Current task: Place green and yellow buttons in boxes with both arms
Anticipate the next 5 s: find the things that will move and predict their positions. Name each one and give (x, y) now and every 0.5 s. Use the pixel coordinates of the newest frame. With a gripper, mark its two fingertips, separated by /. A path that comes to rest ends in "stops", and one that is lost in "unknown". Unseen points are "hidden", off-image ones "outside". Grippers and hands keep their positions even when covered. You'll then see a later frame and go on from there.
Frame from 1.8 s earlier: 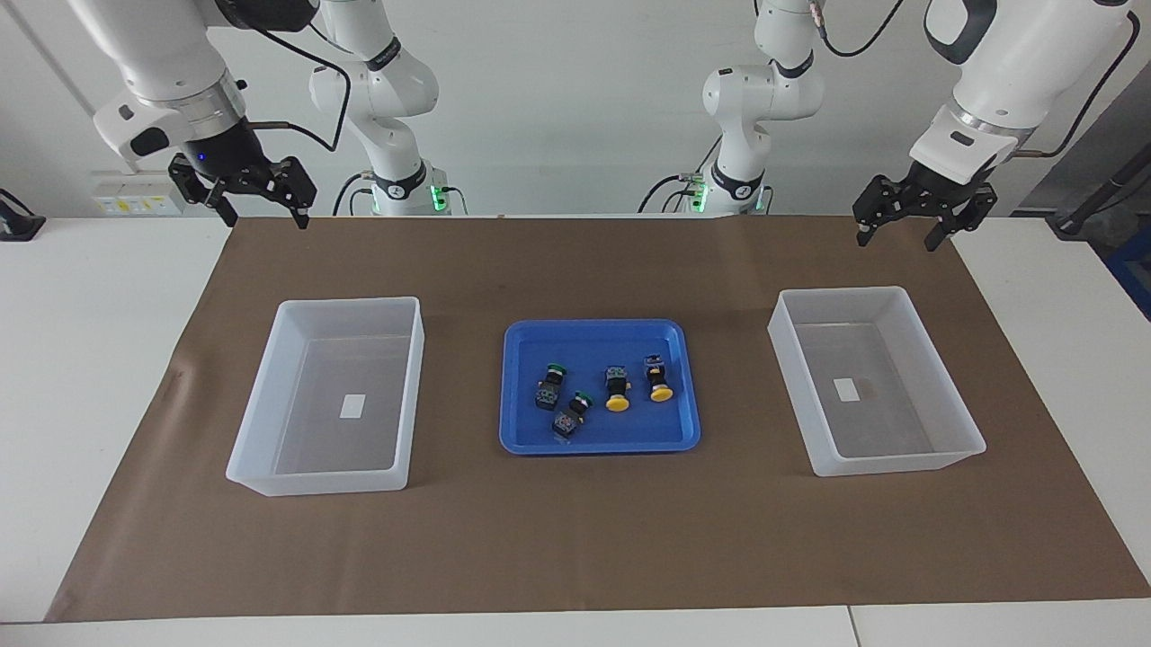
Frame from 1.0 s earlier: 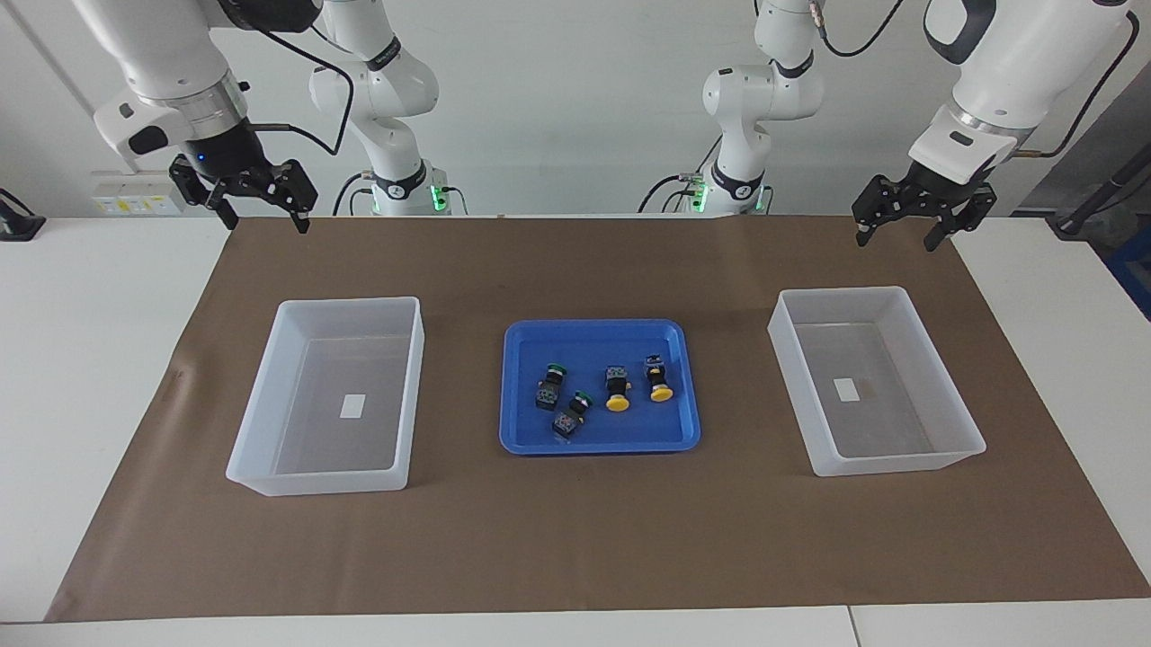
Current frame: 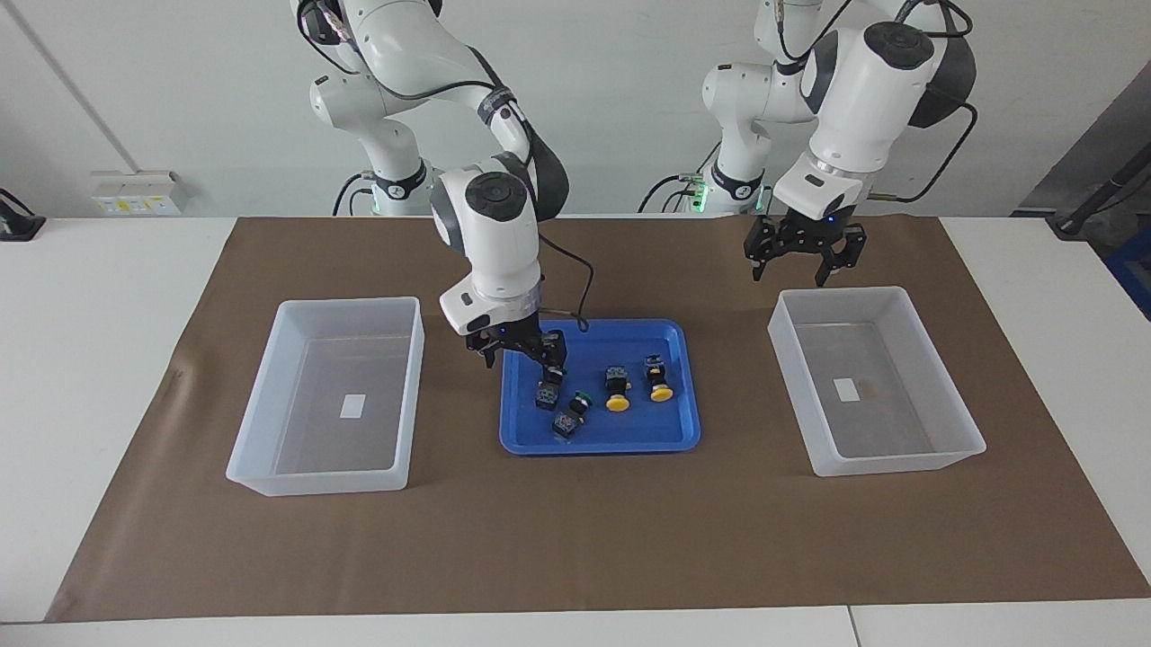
green push button: (550, 386) (550, 386) (550, 386) (546, 384) (503, 365) (425, 356) (340, 390) (325, 419) (334, 422) stops
yellow push button: (658, 379) (658, 379) (658, 379) (658, 379) (661, 379) (681, 377) (777, 379) (860, 395) (885, 412) (884, 425) (883, 436)
robot's left gripper: (761, 277)/(820, 281) (697, 333)/(750, 335) (657, 360)/(706, 361) (634, 374)/(681, 371) (646, 377)/(668, 376) (683, 374)/(700, 372) (795, 376)/(813, 373) (863, 387)/(883, 387) (875, 409)/(895, 409) (872, 432)/(891, 433) (872, 441)/(891, 440)
robot's right gripper: (492, 364)/(543, 375) (508, 368)/(551, 377) (522, 382)/(561, 390) (526, 387)/(557, 393) (514, 370)/(535, 376) (380, 360)/(403, 364) (304, 402)/(327, 405) (313, 421)/(342, 425) (298, 392)/(353, 399) (413, 374)/(468, 384) (512, 403)/(564, 412)

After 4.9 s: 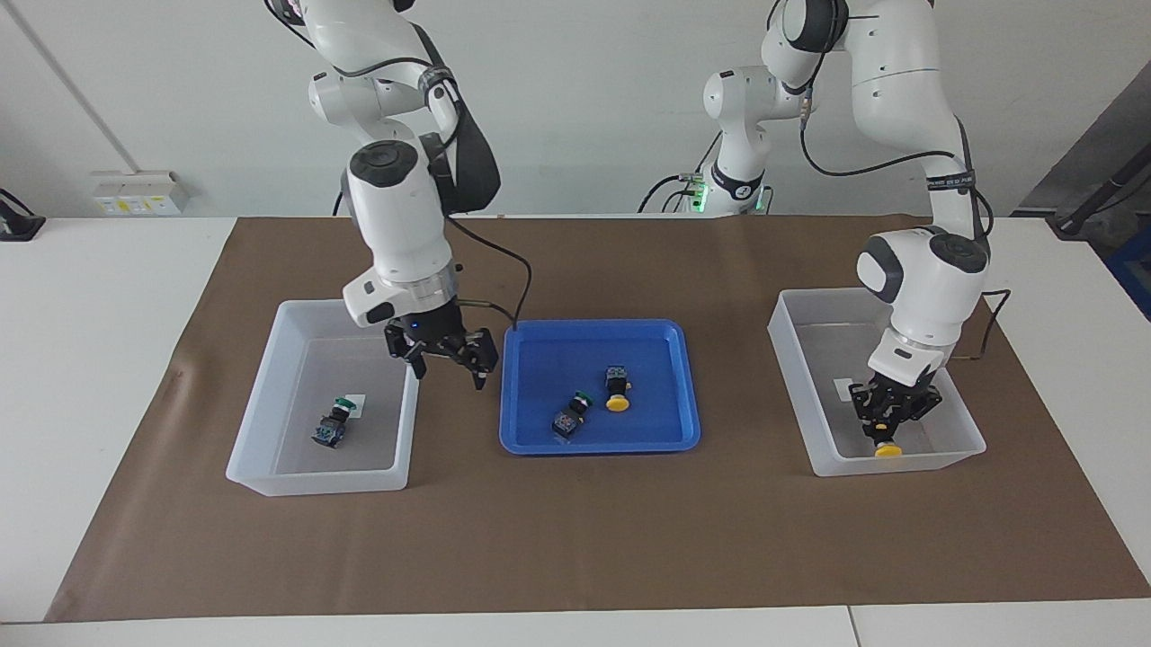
green push button: (572, 415) (572, 415) (572, 415) (562, 401) (540, 374) (436, 351) (331, 365) (344, 370) (360, 376) stops
yellow push button: (617, 388) (617, 388) (617, 388) (617, 388) (617, 388) (617, 388) (617, 388) (617, 388) (620, 388) (691, 370) (849, 388)
robot's left gripper: (871, 440)/(889, 440) (868, 442)/(909, 441) (877, 408)/(934, 407) (808, 380)/(866, 388) (728, 371)/(783, 382) (645, 365)/(696, 371) (599, 380)/(646, 381) (591, 379)/(636, 382) (603, 384)/(624, 383) (698, 359)/(720, 357) (850, 380)/(872, 376)
robot's right gripper: (493, 394)/(545, 404) (544, 415)/(593, 422) (548, 408)/(595, 414) (552, 413)/(579, 417) (544, 385)/(567, 390) (418, 350)/(443, 356) (324, 361)/(348, 362) (341, 362)/(364, 362) (328, 361)/(377, 362) (287, 358)/(344, 361) (226, 288)/(290, 293)

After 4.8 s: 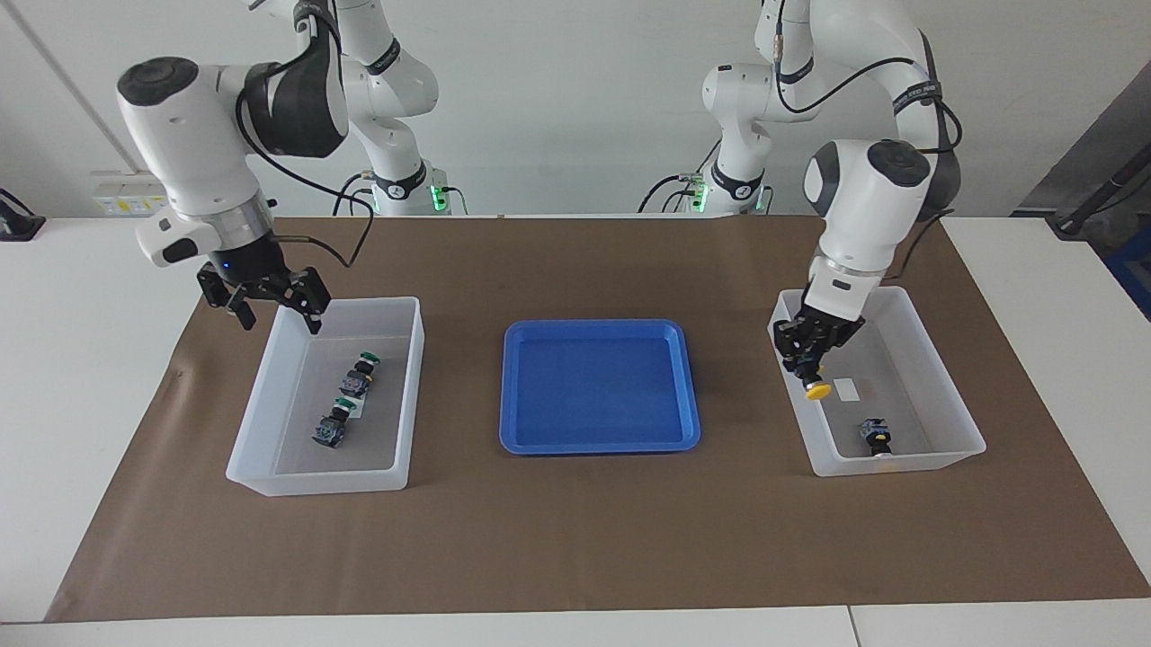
yellow push button: (811, 377) (903, 402) (878, 433) (865, 442) (854, 440) stops
robot's left gripper: (796, 370)/(817, 366) (882, 391)/(903, 387) (858, 427)/(878, 422) (845, 440)/(865, 436) (846, 443)/(893, 434) (848, 388)/(900, 382) (828, 299)/(885, 299) (867, 258)/(930, 259) (859, 236)/(919, 237) (863, 244)/(924, 245) (866, 248)/(927, 249)
robot's right gripper: (248, 320)/(310, 324) (214, 249)/(281, 255) (217, 239)/(283, 244) (233, 239)/(298, 243) stops

